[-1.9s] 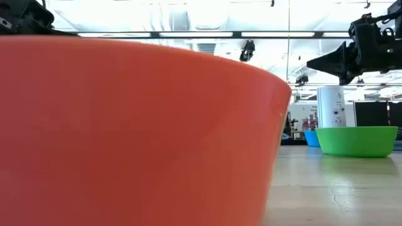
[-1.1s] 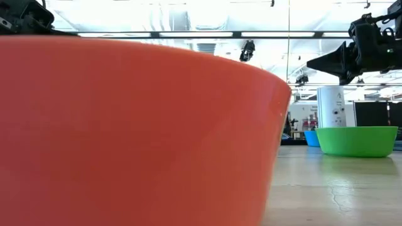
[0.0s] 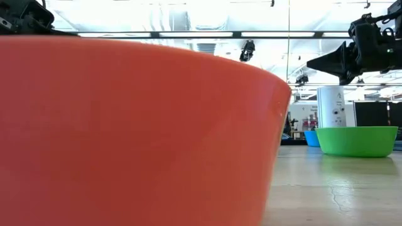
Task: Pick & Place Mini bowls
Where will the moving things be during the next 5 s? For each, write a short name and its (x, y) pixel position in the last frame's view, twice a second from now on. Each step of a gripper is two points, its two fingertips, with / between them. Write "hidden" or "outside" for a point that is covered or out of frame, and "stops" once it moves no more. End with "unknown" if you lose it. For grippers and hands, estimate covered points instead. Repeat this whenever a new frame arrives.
robot's left gripper: (78, 34)/(78, 34) (78, 34)/(78, 34) (78, 34)/(78, 34) (78, 34)/(78, 34) (78, 34)/(78, 34) (78, 34)/(78, 34) (81, 34)/(81, 34) (84, 36)/(84, 36) (90, 39)/(90, 39) stops
robot's right gripper: (307, 65)/(307, 65) (307, 62)/(307, 62) (307, 61)/(307, 61) (308, 56)/(308, 56) (308, 56)/(308, 56) (309, 42)/(309, 42) (308, 52)/(308, 52) (313, 53)/(313, 53) (308, 59)/(308, 59) (308, 81)/(308, 81) (309, 96)/(310, 96)

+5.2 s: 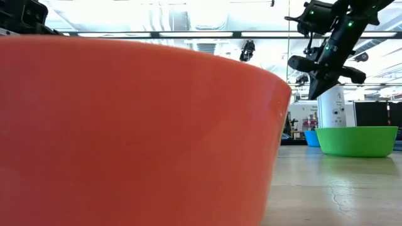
small blue bowl: (323, 138) (323, 138) (323, 138) (323, 138) (323, 138) (326, 136) (322, 126) (303, 99) (280, 73) (262, 63) (253, 61)
robot's right gripper: (310, 99)/(310, 99) (310, 106)/(312, 106) (312, 119)/(320, 118) (310, 128)/(317, 127) (314, 135)/(321, 133) (317, 137)/(317, 137) (309, 125)/(309, 125) (285, 90)/(285, 90) (271, 64)/(271, 64) (250, 52)/(250, 52) (246, 53)/(246, 53)

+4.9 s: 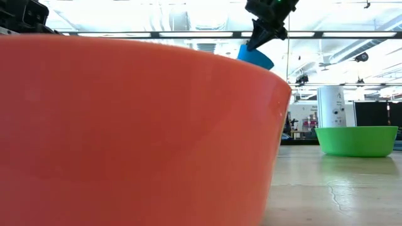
small blue bowl: (254, 60) (245, 65) hidden hidden hidden hidden hidden hidden hidden hidden hidden
robot's left gripper: (91, 41)/(91, 41) (91, 41)/(91, 41) (93, 43)/(93, 43) (93, 42)/(93, 42) (93, 42)/(93, 42) (93, 42)/(93, 42) (93, 42)/(93, 42) (93, 42)/(93, 42) (95, 43)/(95, 43) (100, 52)/(100, 51) (96, 52)/(96, 52)
robot's right gripper: (248, 51)/(248, 51) (241, 59)/(241, 59) (235, 73)/(235, 73) (238, 75)/(238, 75) (237, 76)/(237, 76) (237, 76)/(237, 76) (236, 75)/(237, 75) (232, 68)/(233, 68) (229, 59)/(230, 59) (229, 45)/(229, 45) (233, 30)/(233, 31)

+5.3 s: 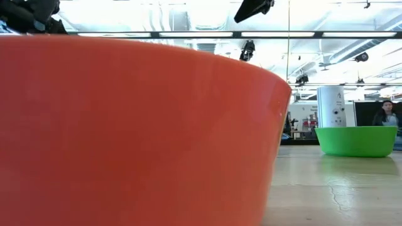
robot's left gripper: (91, 47)/(91, 47) (83, 54)/(83, 54) (82, 75)/(82, 75) (87, 87)/(88, 87) (95, 98)/(99, 99) (99, 113)/(103, 114) (100, 121)/(104, 123) (98, 128)/(101, 130) (100, 126)/(100, 126) (111, 86)/(111, 86) (138, 59)/(138, 59)

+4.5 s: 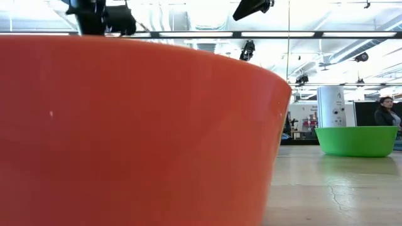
robot's left gripper: (111, 86)/(111, 86) (138, 59)/(138, 59) (171, 50)/(171, 50) (190, 59)/(190, 59) (195, 66)/(195, 66) (196, 68)/(196, 68) (198, 70)/(198, 70) (200, 71)/(200, 71) (200, 70)/(200, 70) (197, 58)/(197, 58) (174, 38)/(174, 38)

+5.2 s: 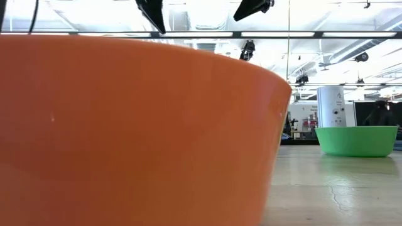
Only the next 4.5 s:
small green bowl: hidden hidden hidden hidden hidden hidden hidden (125, 35) (136, 42) hidden
robot's left gripper: (165, 27)/(165, 26) (127, 34)/(125, 33) (109, 84)/(106, 83) (111, 108)/(109, 106) (110, 118)/(108, 117) (105, 128)/(103, 127) (107, 124)/(106, 124) (127, 64)/(127, 64) (145, 25)/(145, 25) (148, 58)/(148, 58)

